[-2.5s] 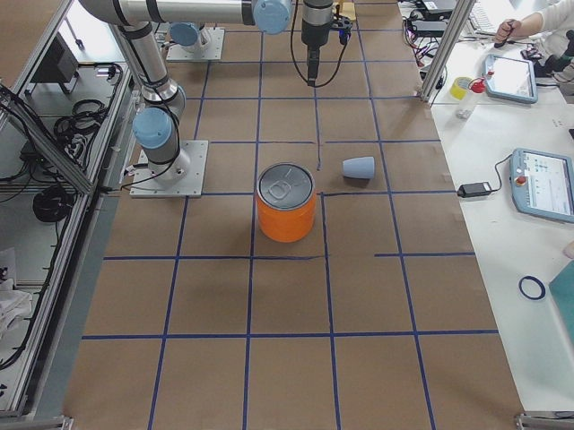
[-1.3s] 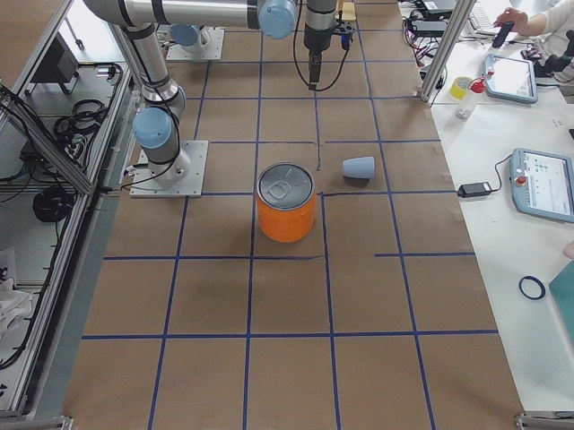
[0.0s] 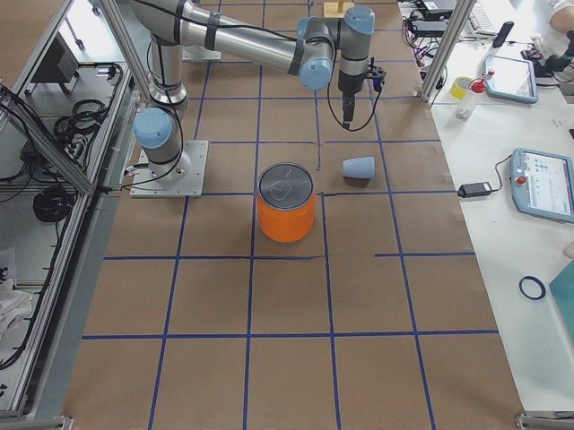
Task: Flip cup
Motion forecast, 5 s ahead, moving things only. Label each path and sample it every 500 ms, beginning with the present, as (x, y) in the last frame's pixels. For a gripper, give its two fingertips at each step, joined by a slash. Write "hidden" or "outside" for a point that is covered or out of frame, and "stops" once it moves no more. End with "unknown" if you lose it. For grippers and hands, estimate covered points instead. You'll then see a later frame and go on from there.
light blue cup: (359, 168) (359, 168) (359, 168) (358, 156) (357, 132) (357, 108) (351, 89) (338, 76) (333, 72) stops
robot's right gripper: (346, 112)/(346, 129) (361, 144)/(362, 161) (361, 159)/(362, 176) (360, 162)/(360, 179) (366, 151)/(368, 166) (363, 107)/(374, 118) (344, 81)/(361, 83) (329, 75)/(346, 70) (324, 75)/(340, 70) stops

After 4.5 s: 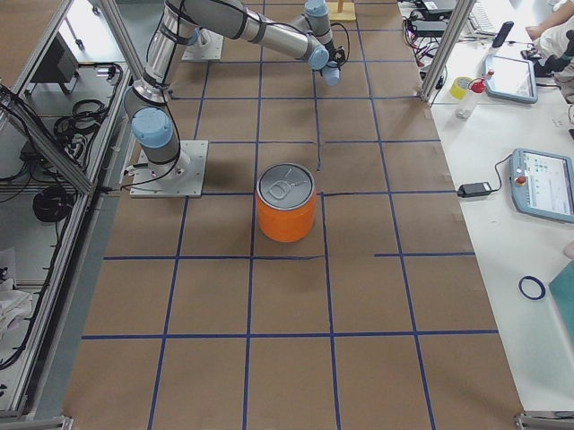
light blue cup: (331, 72) (331, 72) (331, 72) (331, 72) (330, 72) (329, 72) (328, 73) (327, 73) (330, 66) (338, 50) (346, 39)
robot's left gripper: outside outside outside outside outside/(324, 5) (335, 34)/(338, 36) (336, 57)/(341, 54) (331, 66)/(336, 64) (333, 66)/(334, 66) (342, 49)/(343, 49) (358, 27)/(358, 28)
robot's right gripper: (322, 75)/(338, 70) (320, 76)/(337, 71) (322, 63)/(342, 58) (329, 46)/(349, 47) (340, 51)/(354, 60) (346, 64)/(355, 75) (338, 67)/(342, 80) (330, 64)/(332, 79) (329, 59)/(330, 75) (328, 54)/(329, 71) (315, 49)/(316, 66)

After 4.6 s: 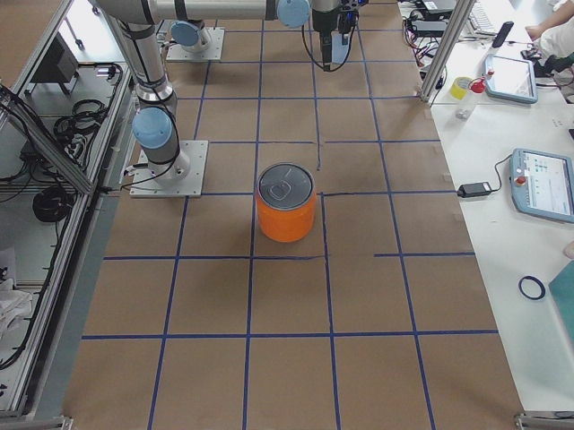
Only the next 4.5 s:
light blue cup: (339, 47) (347, 37) (355, 28) (351, 31) (347, 34) stops
robot's left gripper: (345, 44)/(346, 44) (358, 27)/(358, 27) (356, 30)/(356, 30) (350, 33)/(350, 34) (349, 19)/(348, 28) outside/(334, 0) outside outside stops
robot's right gripper: (326, 54)/(327, 71) (313, 48)/(314, 65) (313, 57)/(314, 75) (309, 59)/(309, 77) stops

